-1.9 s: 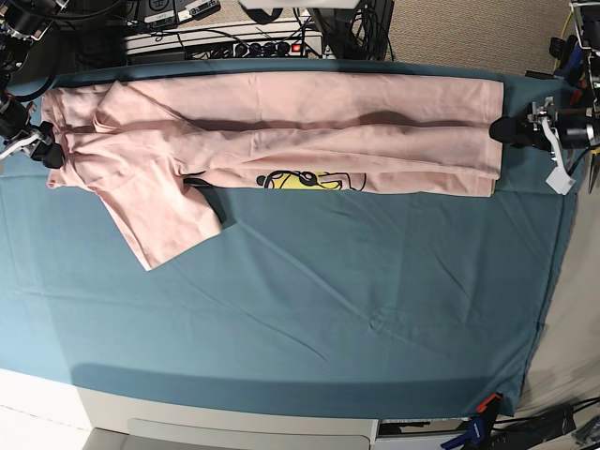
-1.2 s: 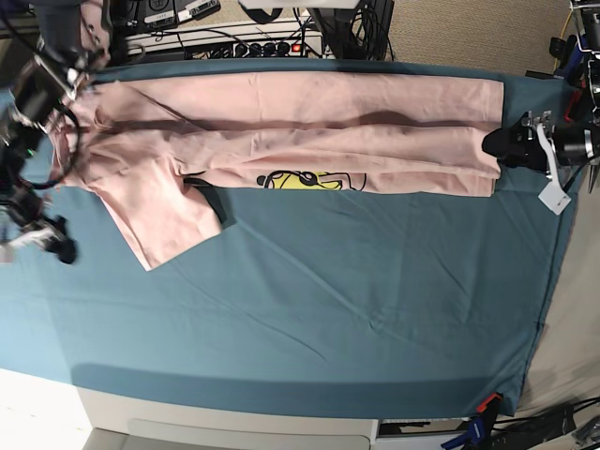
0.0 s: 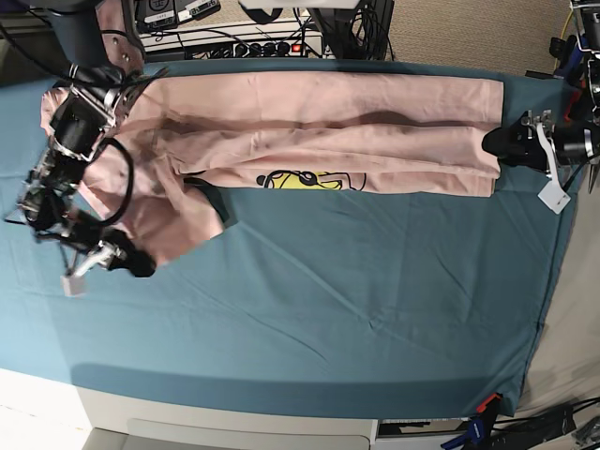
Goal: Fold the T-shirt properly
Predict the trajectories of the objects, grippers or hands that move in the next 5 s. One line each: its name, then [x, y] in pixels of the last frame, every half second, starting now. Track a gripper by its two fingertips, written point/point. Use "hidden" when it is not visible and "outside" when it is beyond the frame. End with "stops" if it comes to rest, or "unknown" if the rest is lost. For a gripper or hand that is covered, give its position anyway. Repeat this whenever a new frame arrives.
pink T-shirt: [264, 143] [274, 135] [275, 133] [276, 132] [276, 132] [276, 132] [276, 132] [276, 132] [263, 132] [247, 132] [222, 132]
robot's left gripper: [500, 162]/[488, 152] [500, 162]/[488, 152] [500, 162]/[488, 152] [500, 163]/[489, 154] [527, 171]/[510, 165] [497, 167]/[478, 164] [495, 164]/[477, 163] [483, 148]/[480, 147] [466, 164]/[463, 162] [410, 149]/[407, 146] [308, 136]/[305, 132]
robot's right gripper: [157, 261]/[156, 260] [176, 168]/[175, 169] [202, 103]/[201, 104] [207, 102]/[188, 115] [214, 149]/[194, 161] [225, 149]/[205, 159] [225, 149]/[206, 159] [220, 149]/[199, 159] [145, 158]/[122, 161] [93, 151]/[71, 150] [82, 149]/[61, 146]

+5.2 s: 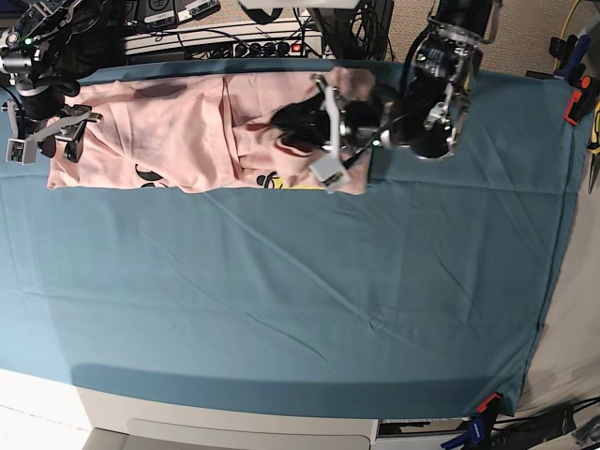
robot's left gripper: [279, 131]/[277, 127] [258, 147]/[255, 143] [257, 146]/[254, 143] [242, 130]/[239, 126] [226, 137]/[223, 133] [231, 158]/[221, 138] [278, 148]/[278, 147] [304, 160]/[303, 159] [296, 146]/[295, 145] [259, 116]/[258, 115] [228, 103]/[227, 102]

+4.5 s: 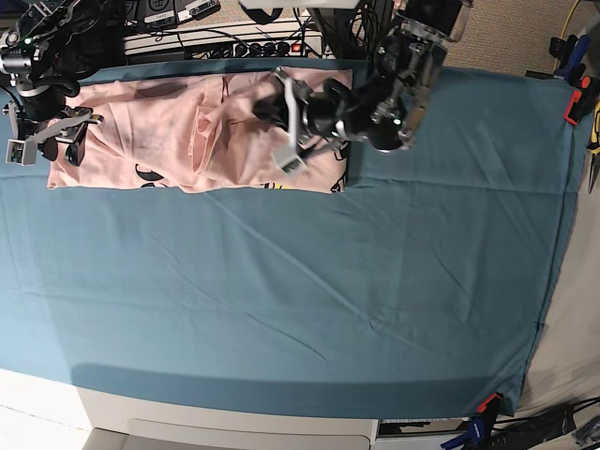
pink T-shirt: [202, 131] [202, 131] [202, 131] [202, 131] [202, 130] [202, 130] [202, 130] [202, 130] [202, 130] [206, 130] [219, 131]
robot's left gripper: [259, 116]/[258, 115] [228, 103]/[227, 102] [262, 125]/[262, 124] [238, 97]/[237, 96] [222, 93]/[222, 92] [240, 88]/[239, 83] [243, 92]/[240, 80] [243, 93]/[239, 79] [243, 93]/[238, 80] [245, 98]/[240, 85] [290, 142]/[283, 130]
robot's right gripper: [84, 153]/[62, 149] [84, 153]/[62, 149] [84, 153]/[62, 149] [86, 155]/[64, 151] [73, 157]/[50, 154] [27, 154]/[4, 145] [47, 162]/[38, 151] [63, 148]/[57, 136] [76, 156]/[72, 144] [71, 159]/[71, 158] [85, 180]/[85, 179]

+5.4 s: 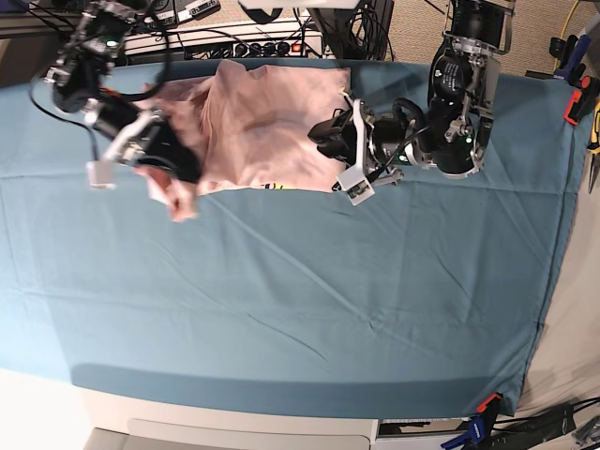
pink T-shirt: [250, 132] [261, 130] stops
robot's left gripper: [322, 151]/[314, 139] [322, 151]/[315, 139] [322, 151]/[315, 139] [322, 151]/[315, 139] [322, 151]/[315, 139] [360, 186]/[351, 176] [363, 186]/[354, 177] [363, 182]/[354, 173] stops
robot's right gripper: [207, 167]/[206, 168] [277, 142]/[275, 143] [277, 150]/[275, 151] [273, 153]/[272, 154] [304, 147]/[302, 148] [314, 144]/[299, 154] [342, 131]/[335, 144] [260, 162]/[247, 172] [142, 165]/[141, 165] [217, 143]/[217, 143] [299, 112]/[298, 112]

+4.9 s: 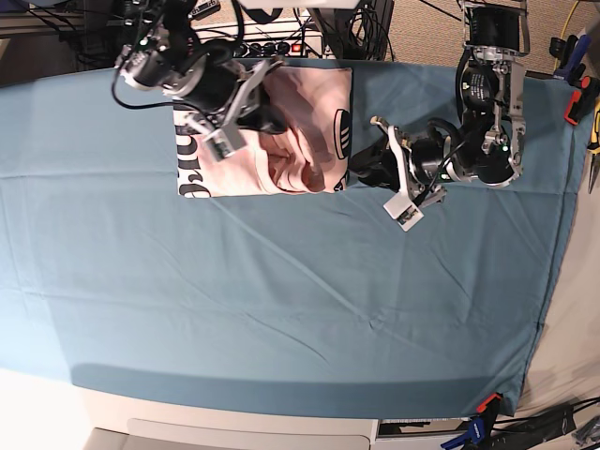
robot's left gripper: [363, 181]/[354, 171] [365, 181]/[356, 171] [364, 182]/[355, 172] [364, 182]/[355, 172] [364, 182]/[355, 173] [364, 182]/[355, 173] [365, 173]/[356, 164] [365, 173]/[356, 164] [365, 172]/[356, 162] [374, 165]/[357, 151] [385, 152]/[360, 137]
robot's right gripper: [286, 117]/[285, 117] [211, 151]/[210, 151] [204, 127]/[203, 127] [265, 109]/[265, 109] [325, 85]/[325, 85] [332, 115]/[312, 135] [146, 183]/[122, 185] [161, 183]/[150, 179] [202, 188]/[194, 189] [203, 174]/[192, 175] [200, 173]/[194, 174]

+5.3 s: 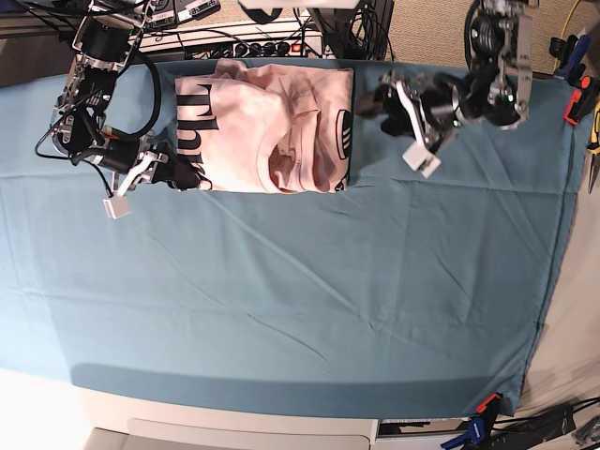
pink T-shirt: [264, 127] [267, 127] [266, 126] [272, 129] [294, 140] [312, 150] [316, 168] [320, 173] stops
robot's left gripper: [386, 128]/[362, 113] [363, 105]/[340, 91] [327, 82]/[314, 72] [339, 100]/[337, 99] [361, 151]/[358, 149] [367, 195]/[365, 194] [348, 241]/[346, 239] [350, 242]/[348, 241] [361, 252]/[349, 244] [461, 288]/[449, 285] [529, 189]/[522, 187]
robot's right gripper: [200, 173]/[194, 174] [217, 173]/[211, 173] [217, 173]/[211, 173] [217, 175]/[215, 175] [229, 142]/[228, 142] [262, 130]/[261, 130] [292, 119]/[290, 120] [284, 123]/[282, 123] [261, 151]/[251, 154] [134, 175]/[124, 175] [124, 103]/[114, 104]

